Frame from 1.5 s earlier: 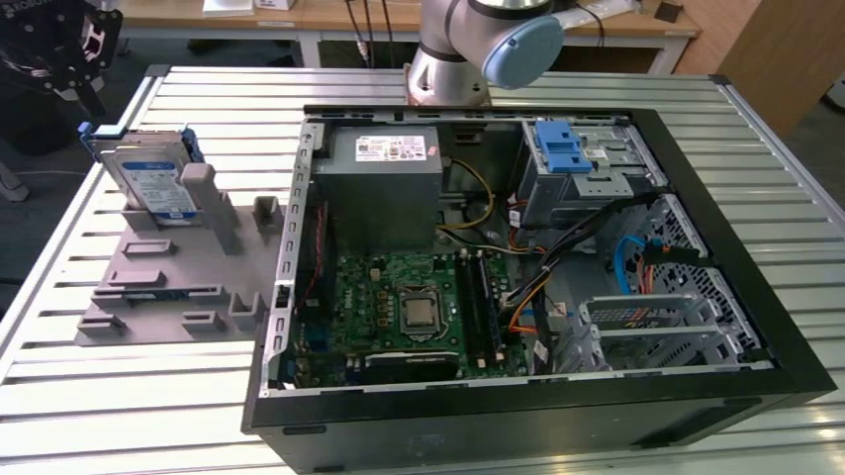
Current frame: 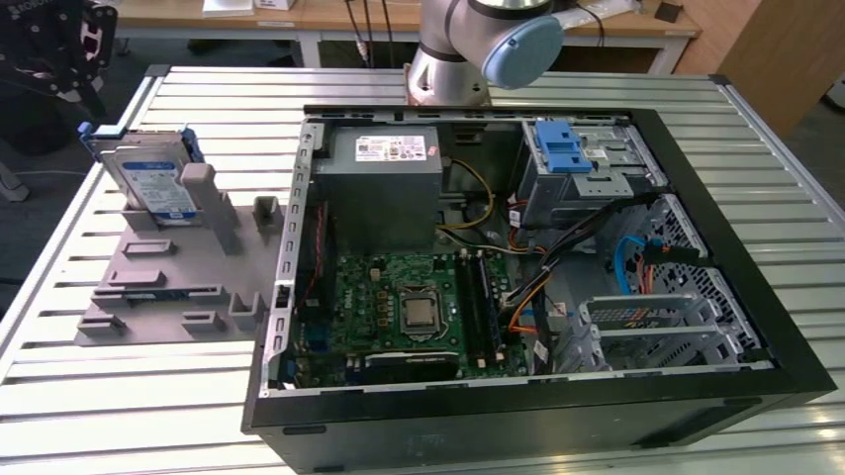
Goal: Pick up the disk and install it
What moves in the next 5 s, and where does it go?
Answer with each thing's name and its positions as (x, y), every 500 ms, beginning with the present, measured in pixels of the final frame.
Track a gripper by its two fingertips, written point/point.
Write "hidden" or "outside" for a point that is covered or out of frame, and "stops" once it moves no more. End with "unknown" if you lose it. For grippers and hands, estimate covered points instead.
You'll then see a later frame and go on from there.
gripper: (102, 121)/(102, 121) (102, 121)/(101, 121) (103, 122)/(102, 122) (104, 122)/(103, 122) (104, 123)/(103, 123) (104, 123)/(103, 124) (103, 123)/(103, 124) (107, 120)/(100, 128) (112, 116)/(95, 136) (116, 113)/(95, 142) (117, 117)/(97, 145)

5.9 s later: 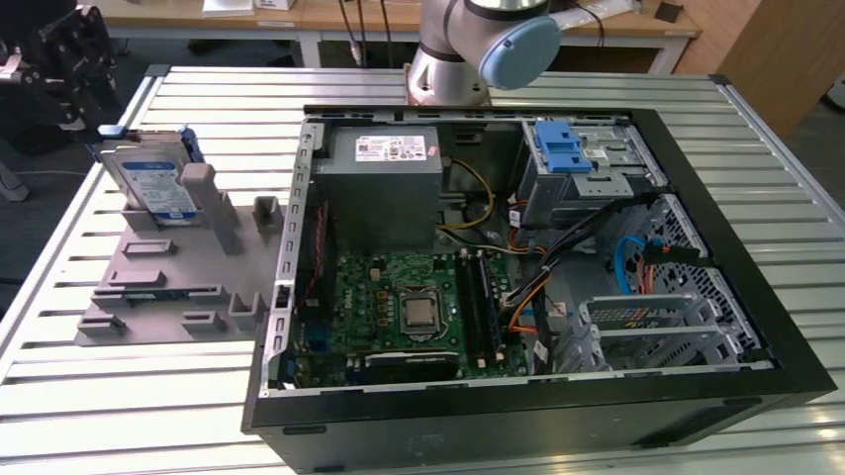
gripper: (119, 120)/(99, 149) (119, 122)/(100, 151) (121, 125)/(102, 154) (124, 130)/(105, 158) (126, 135)/(108, 163) (126, 140)/(111, 163) (127, 142)/(113, 165) (129, 144)/(115, 167) (131, 146)/(117, 170) (133, 149)/(119, 173) (135, 152)/(120, 175)

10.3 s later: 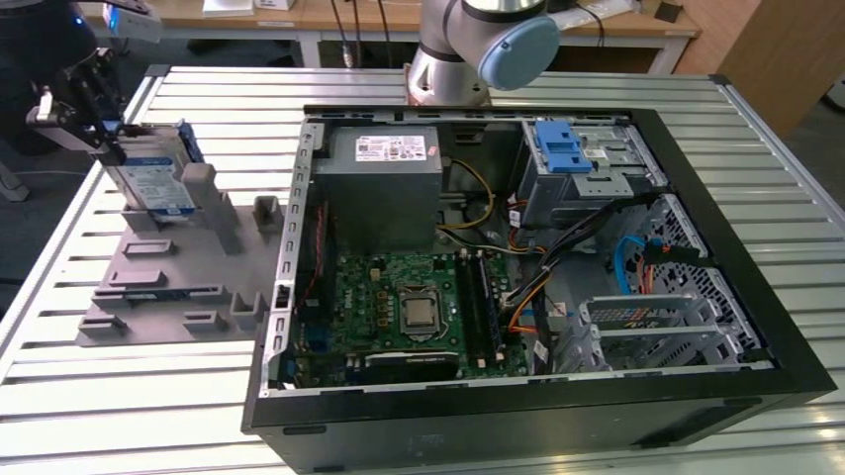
hard drive in blue caddy: (153, 172) (152, 169) (150, 164) (148, 160) (146, 155) (143, 150) (141, 146) (140, 142) (138, 138) (137, 134) (135, 131)
gripper: (129, 154)/(120, 169) (127, 151)/(119, 167) (124, 146)/(116, 162) (122, 140)/(113, 156) (119, 135)/(111, 151) (116, 130)/(108, 146) (113, 125)/(104, 141) (111, 121)/(101, 137) (109, 117)/(99, 133) (106, 114)/(97, 130) (104, 110)/(94, 126)

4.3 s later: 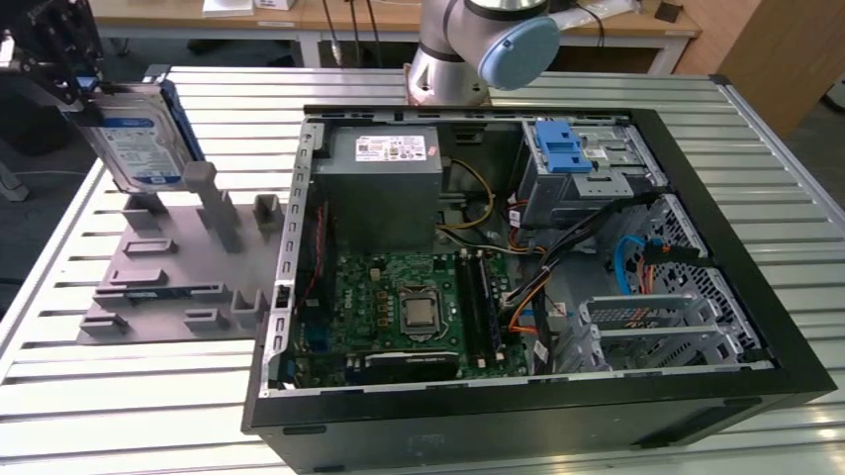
hard drive in blue caddy: (137, 136) (135, 132) (133, 128) (131, 123) (129, 119) (127, 114) (125, 109) (123, 104) (121, 99) (118, 94) (115, 88)
gripper: (107, 115)/(98, 131) (105, 111)/(95, 127) (102, 107)/(92, 123) (99, 102)/(89, 118) (96, 97)/(86, 113) (93, 92)/(82, 108) (89, 86)/(79, 102) (86, 80)/(75, 96) (82, 75)/(71, 91) (79, 69)/(67, 85) (75, 63)/(63, 79)

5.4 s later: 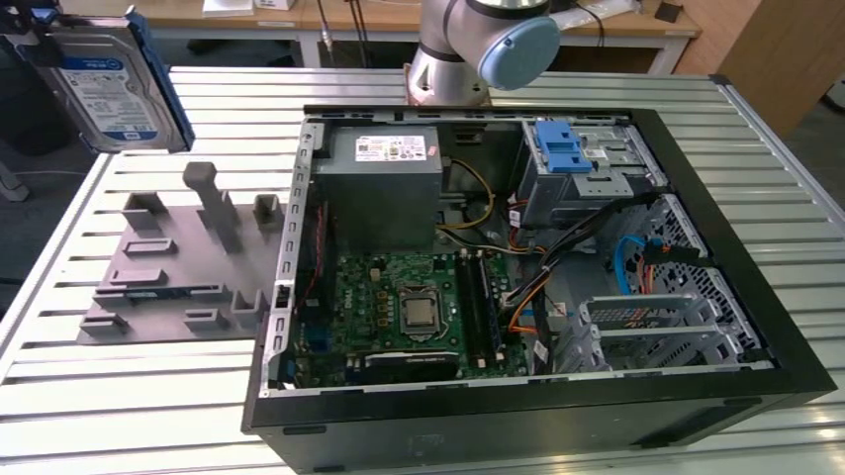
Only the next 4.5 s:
hard drive in blue caddy: (112, 83) (109, 77) (107, 70) (104, 63) (101, 55) (98, 49) (94, 40) (90, 32) (87, 27) (86, 24)
gripper: (72, 58)/(60, 73) (67, 50)/(54, 66) (62, 42)/(49, 58) (58, 35)/(45, 51) (53, 28)/(40, 44) (47, 18)/(33, 34) (41, 8)/(26, 23) outside/(18, 11) outside/(14, 5) outside/(13, 5)

